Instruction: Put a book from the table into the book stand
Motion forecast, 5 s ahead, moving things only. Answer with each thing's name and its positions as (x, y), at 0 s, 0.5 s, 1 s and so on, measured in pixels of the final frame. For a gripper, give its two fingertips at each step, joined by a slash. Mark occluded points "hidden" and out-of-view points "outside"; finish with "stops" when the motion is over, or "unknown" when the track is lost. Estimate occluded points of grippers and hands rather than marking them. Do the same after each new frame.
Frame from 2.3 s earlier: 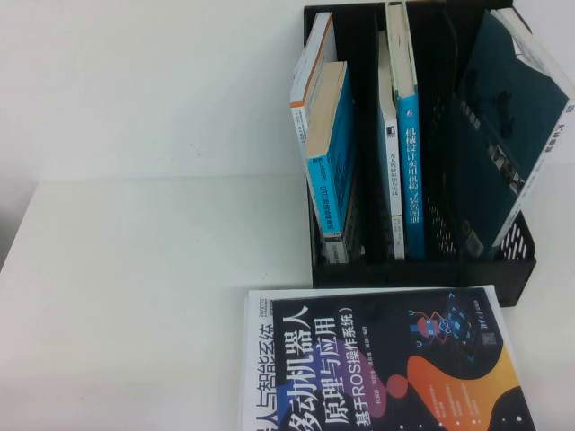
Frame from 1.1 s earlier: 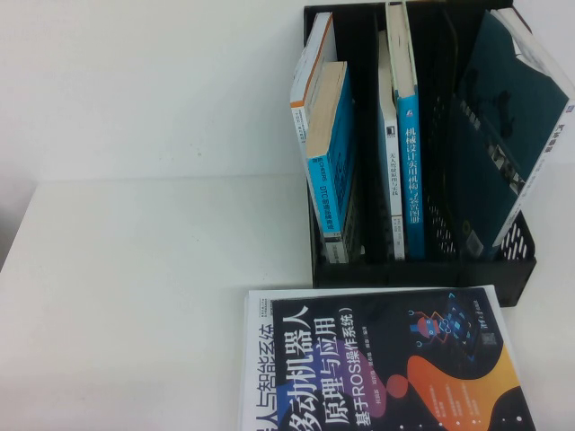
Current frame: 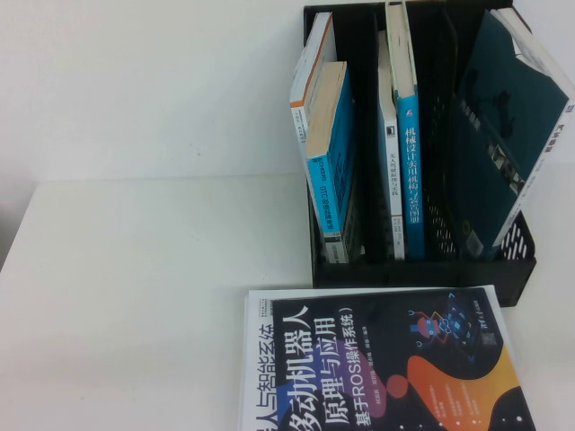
dark book with orange and purple cover art: (393, 368) (393, 368) (393, 368) (393, 368) (393, 368) (393, 368) (393, 368) (376, 366) (353, 365) (323, 362) (311, 361)
robot's left gripper: outside outside outside (111, 402)/(111, 402) (121, 409)/(121, 409) (126, 423)/(126, 423) (130, 427)/(130, 427) (130, 425)/(130, 425) (130, 363)/(139, 357) (149, 349)/(181, 320) (155, 343)/(172, 316)
robot's right gripper: outside outside outside outside (541, 364)/(542, 364) (520, 377)/(521, 377) (522, 371)/(522, 371) (498, 370)/(499, 370) (471, 370)/(472, 370) (428, 370)/(429, 370) (429, 369)/(430, 369)

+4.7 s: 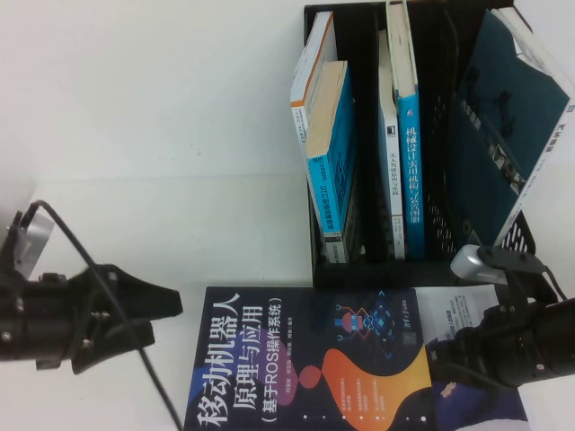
dark book with orange and purple cover art: (311, 361) (311, 361) (311, 361) (298, 360) (285, 358) (242, 336) (201, 347) (174, 324) (204, 320) (237, 219) (287, 73)
robot's left gripper: (159, 329)/(181, 301) (161, 358)/(177, 331) (185, 382)/(200, 346) (238, 396)/(254, 360) (239, 383)/(247, 365) (199, 332)/(209, 316) (175, 312)/(189, 298) (140, 260)/(147, 256) (178, 247)/(186, 243) (188, 144)/(195, 137) outside
robot's right gripper: (429, 369)/(429, 370) (429, 368)/(430, 368) (428, 368)/(429, 368) (405, 380)/(406, 380) (406, 381)/(407, 381) (419, 376)/(419, 376) (502, 288)/(503, 288) (526, 247)/(526, 247) (524, 249)/(525, 249) (562, 171)/(562, 171) outside

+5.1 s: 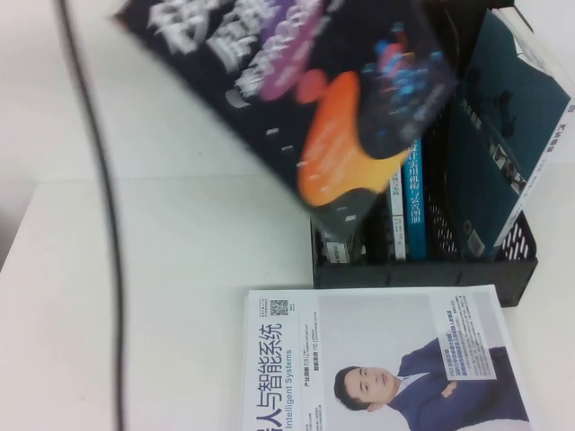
dark book with orange and purple cover art: (298, 43) (438, 102) (449, 79) (463, 85) (466, 114) (476, 138) (491, 139) (496, 138) stops
robot's left gripper: outside outside outside outside (456, 37)/(467, 28) (469, 69)/(491, 56) (452, 53)/(482, 40) outside (268, 14)/(269, 14) (291, 155)/(291, 155) (295, 172)/(295, 172)

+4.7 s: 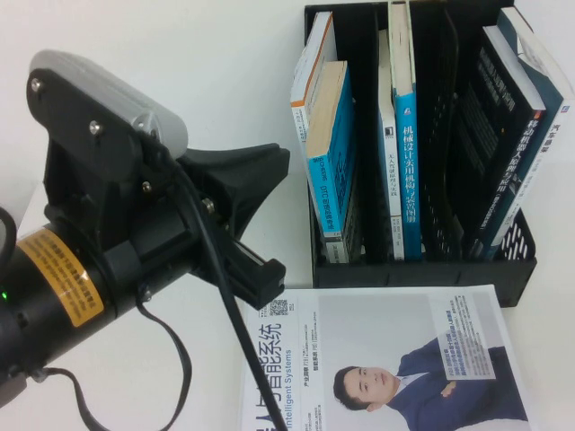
robot's left gripper: (292, 160)/(292, 160) (302, 189)/(302, 189) (85, 234)/(85, 234) outside outside outside stops

